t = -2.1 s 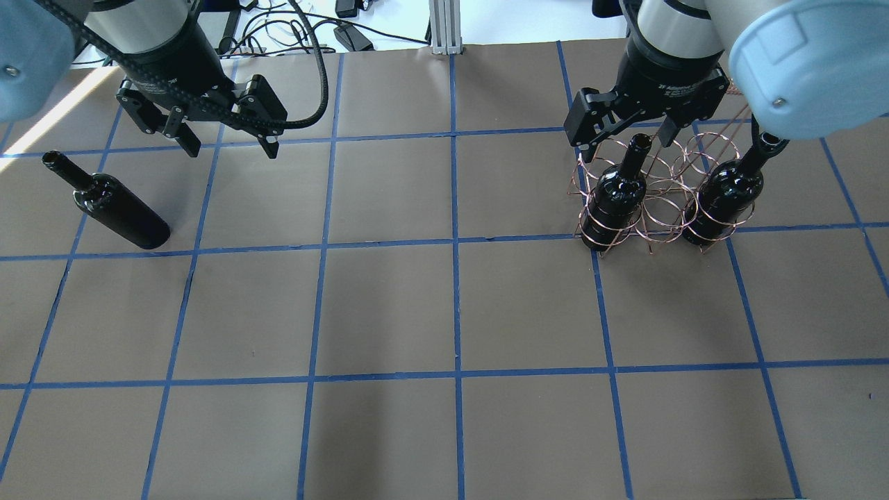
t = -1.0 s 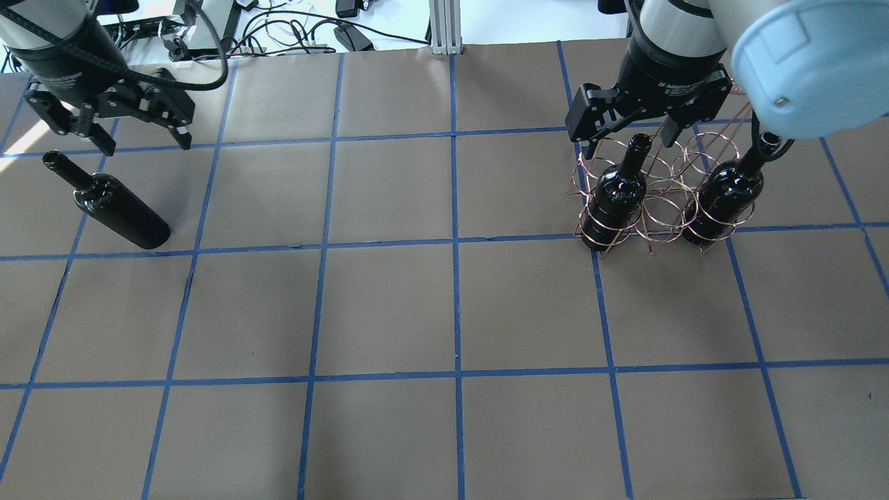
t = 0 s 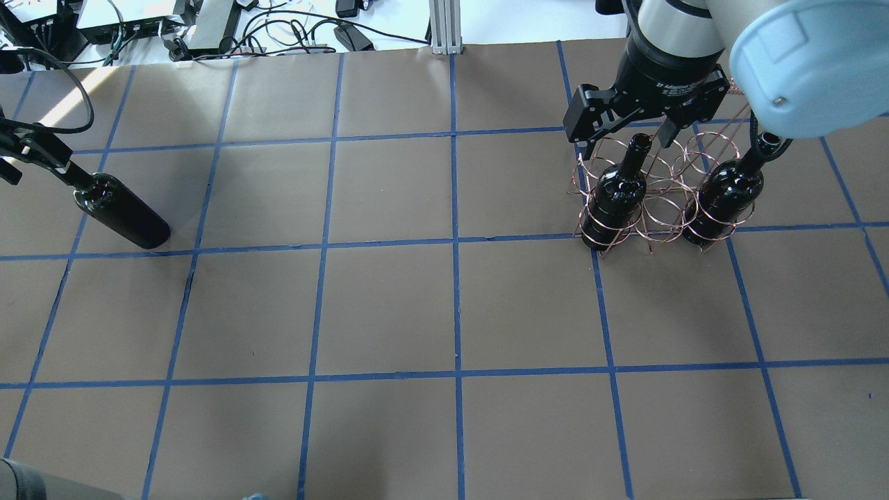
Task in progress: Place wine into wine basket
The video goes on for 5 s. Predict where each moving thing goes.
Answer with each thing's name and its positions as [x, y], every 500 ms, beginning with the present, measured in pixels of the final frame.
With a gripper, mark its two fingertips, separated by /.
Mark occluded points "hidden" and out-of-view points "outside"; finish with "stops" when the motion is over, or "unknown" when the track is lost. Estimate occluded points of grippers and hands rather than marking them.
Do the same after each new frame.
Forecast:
dark wine bottle: [114, 206] [115, 206] [129, 205] [170, 202] [212, 199] [300, 219] [359, 243] [358, 280] [355, 318] [359, 324] [364, 328]
robot's left gripper: [10, 174]/[64, 174] [39, 162]/[87, 164] [56, 165]/[76, 167] [53, 157]/[73, 160] [144, 154]/[166, 155] [276, 168]/[298, 167] [332, 214]/[355, 213] [325, 244]/[349, 242] [319, 288]/[343, 284] [324, 295]/[348, 290] [329, 298]/[352, 294]
robot's right gripper: [584, 158]/[656, 148] [584, 158]/[656, 148] [584, 159]/[656, 149] [582, 161]/[655, 151] [583, 161]/[655, 151] [582, 161]/[654, 151] [583, 162]/[655, 151] [583, 161]/[655, 151] [578, 145]/[649, 134] [557, 163]/[628, 148] [549, 181]/[617, 166]

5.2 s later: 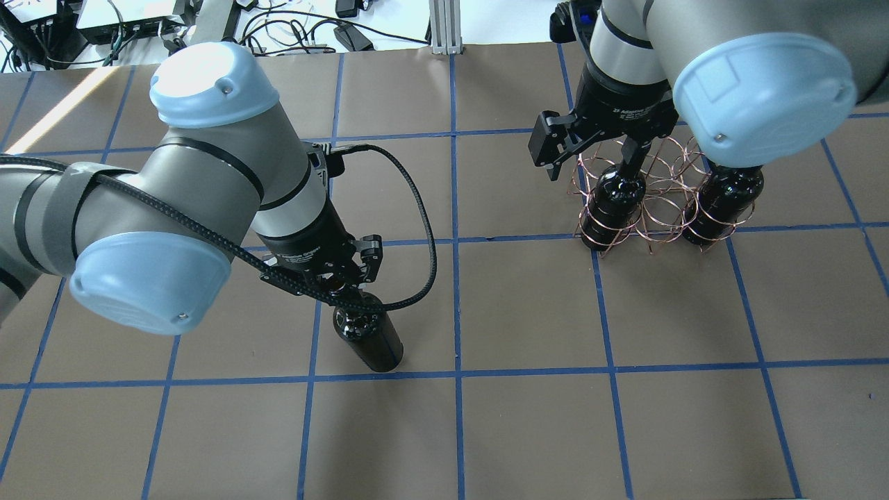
robot's left gripper: [333, 297]/[356, 293] [340, 294]/[364, 290] [327, 292]/[379, 283] [285, 251]/[354, 237] [169, 194]/[239, 179] [139, 189]/[213, 173] [129, 193]/[204, 177] [109, 194]/[188, 180] stops
robot's right gripper: [550, 178]/[619, 163] [550, 167]/[621, 151] [551, 166]/[622, 151] [556, 162]/[629, 147] [577, 156]/[650, 145] [533, 188]/[611, 185] [398, 258]/[475, 261] [347, 279]/[420, 286] [335, 294]/[404, 300] [337, 302]/[403, 306] [344, 305]/[400, 308]

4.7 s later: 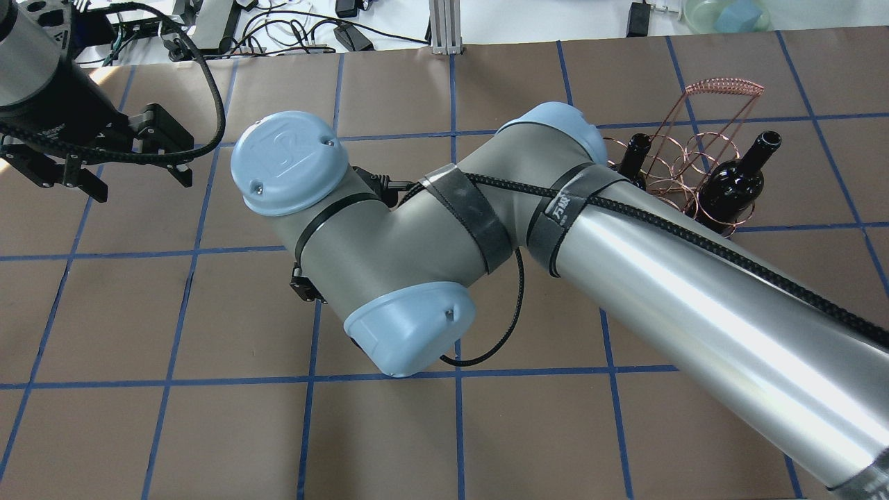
dark wine bottle: hidden hidden hidden hidden hidden [424, 306] [545, 276] [664, 229] [708, 183] [722, 167] [716, 167]
robot's left gripper: [107, 193]/[187, 180] [107, 194]/[186, 180] [107, 194]/[186, 180] [107, 194]/[186, 180] [108, 194]/[187, 181] [124, 198]/[202, 185] [180, 208]/[256, 195] [194, 189]/[269, 175] [212, 177]/[286, 163] [217, 183]/[291, 172] [206, 169]/[279, 158]
robot's right gripper: [341, 304]/[403, 307] [347, 307]/[396, 310] [345, 311]/[392, 314] [347, 313]/[390, 316] [354, 314]/[377, 315] [375, 297]/[399, 299] [524, 253]/[552, 253] [691, 205]/[722, 203] [720, 144]/[750, 142] [739, 128]/[766, 125] [731, 128]/[757, 125]

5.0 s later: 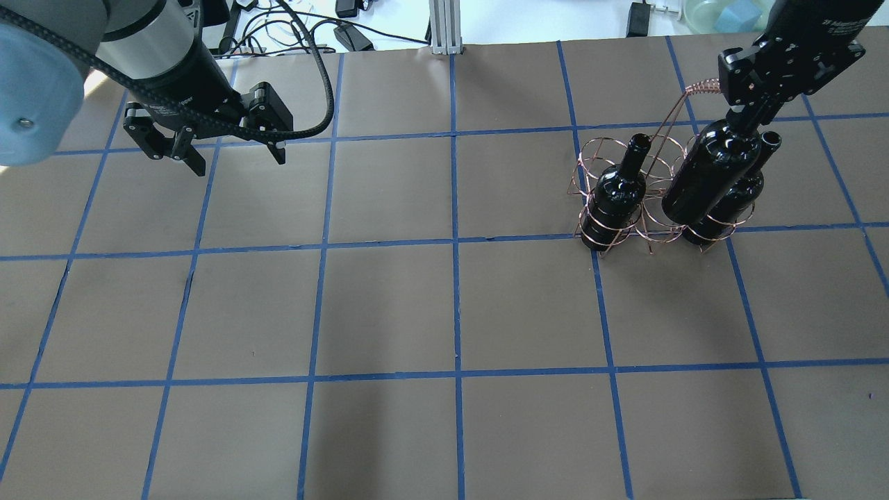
dark wine bottle: [715, 167] [709, 167] [704, 165] [694, 165] [692, 170] [688, 176] [678, 189] [672, 200] stops
robot's right gripper: [731, 128]/[757, 125] [726, 128]/[751, 125] [720, 127]/[744, 124] [711, 127]/[735, 124] [709, 132]/[732, 129] [701, 143]/[724, 141] [690, 163]/[711, 160] [681, 177]/[702, 174] [685, 179]/[709, 176] [678, 144]/[744, 135] [643, 135]/[716, 123]

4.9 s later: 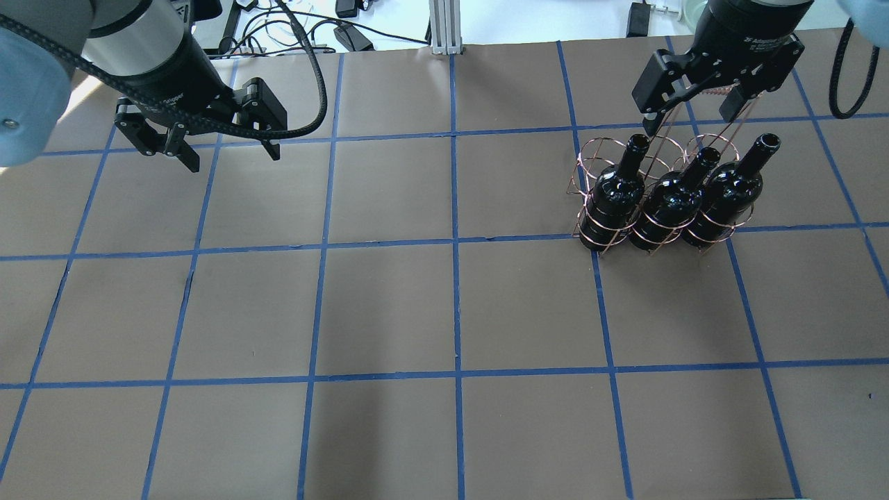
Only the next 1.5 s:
robot's right gripper: [650, 134]/[721, 123] [639, 133]/[716, 122] stops

